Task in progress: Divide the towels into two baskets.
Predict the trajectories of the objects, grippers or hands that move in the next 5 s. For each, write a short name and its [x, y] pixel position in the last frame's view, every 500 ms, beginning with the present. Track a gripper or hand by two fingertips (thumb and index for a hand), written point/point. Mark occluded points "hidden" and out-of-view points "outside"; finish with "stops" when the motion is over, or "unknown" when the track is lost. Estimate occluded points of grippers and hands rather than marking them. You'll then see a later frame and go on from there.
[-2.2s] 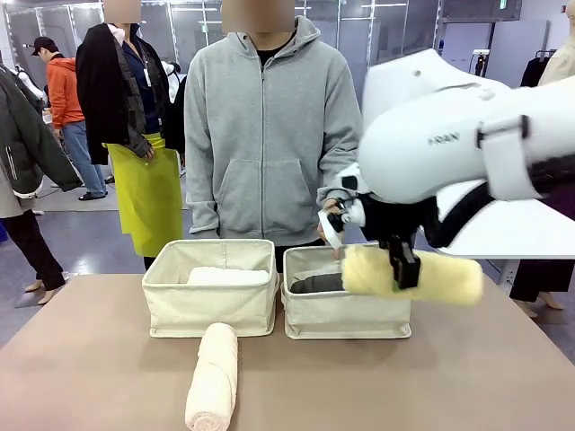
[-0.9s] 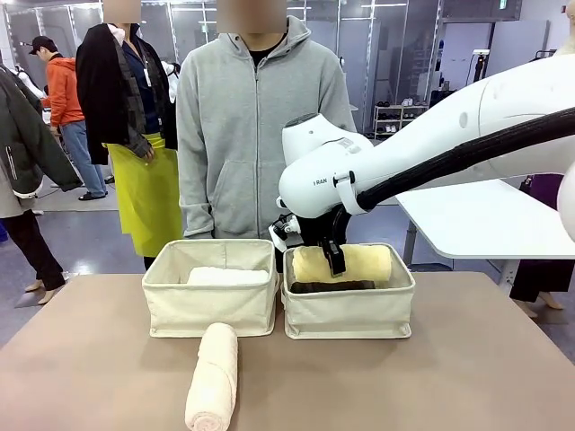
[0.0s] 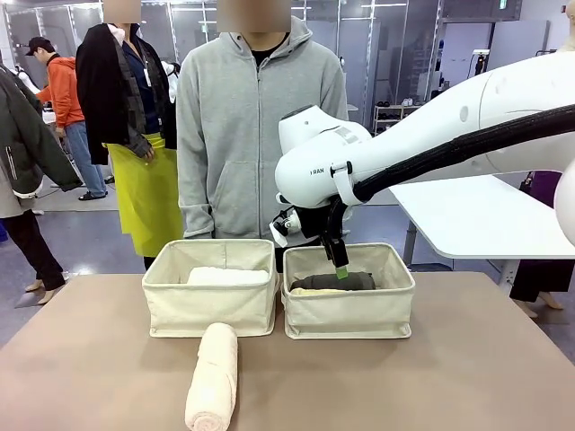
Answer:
human hand on the left: outside outside outside outside outside outside outside [231, 224]/[220, 242] [229, 230]/[216, 249] [214, 228]/[200, 247] [200, 226]/[187, 245]
robot's left gripper: outside outside outside outside outside outside outside outside outside/[1, 320] [102, 299]/[90, 315] [172, 326]/[150, 337]
robot's right gripper: [333, 260]/[341, 276] [333, 261]/[341, 277] [333, 260]/[342, 276] [358, 246]/[362, 260] [438, 283]/[439, 286] [529, 308]/[542, 290] outside [573, 333]/outside stops

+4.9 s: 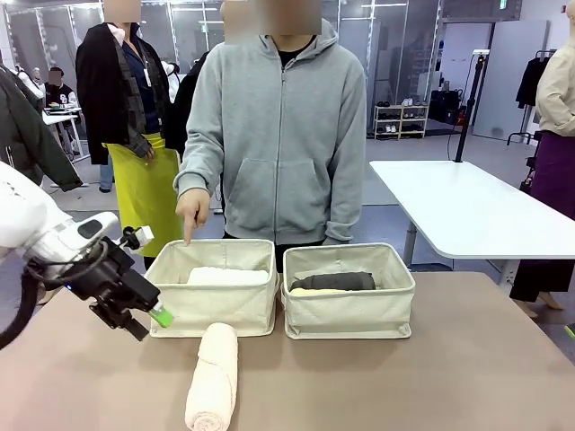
rolled pale pink towel: [213, 379] [213, 379] [213, 379] [213, 379] [213, 379] [213, 379] [214, 378] [204, 361] [197, 324] [202, 301] [196, 264]
human hand on the left: [200, 225]/[187, 244] [200, 228]/[190, 248] [200, 229]/[190, 250] [202, 233]/[192, 254] [204, 234]/[195, 256] [205, 235]/[195, 256] [205, 235]/[195, 257] [205, 235]/[195, 257] [205, 235]/[195, 257] [205, 235]/[196, 256] [207, 230]/[197, 252]
robot's left gripper: [166, 323]/[144, 335] [172, 327]/[150, 338] [193, 334]/[162, 345] [219, 346]/[181, 359] [232, 362]/[194, 376] [240, 370]/[201, 384] [238, 377]/[216, 384] [231, 365]/[214, 368] [208, 331]/[196, 324] [216, 318]/[206, 308] [204, 269]/[204, 255]

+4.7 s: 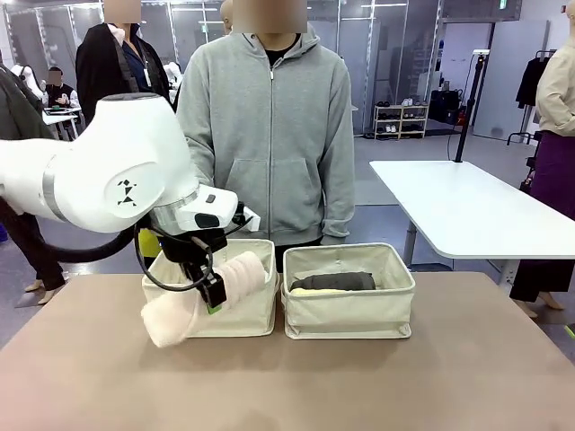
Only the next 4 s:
rolled pale pink towel: [203, 299] [191, 241] [208, 254] hidden hidden hidden hidden hidden hidden
robot's left gripper: [216, 309]/[208, 298] [194, 255]/[198, 243] [208, 267]/[213, 255] [208, 278]/[216, 254] [208, 272]/[215, 247] [210, 276]/[217, 251] [192, 251]/[196, 232] [57, 258]/[71, 255] outside

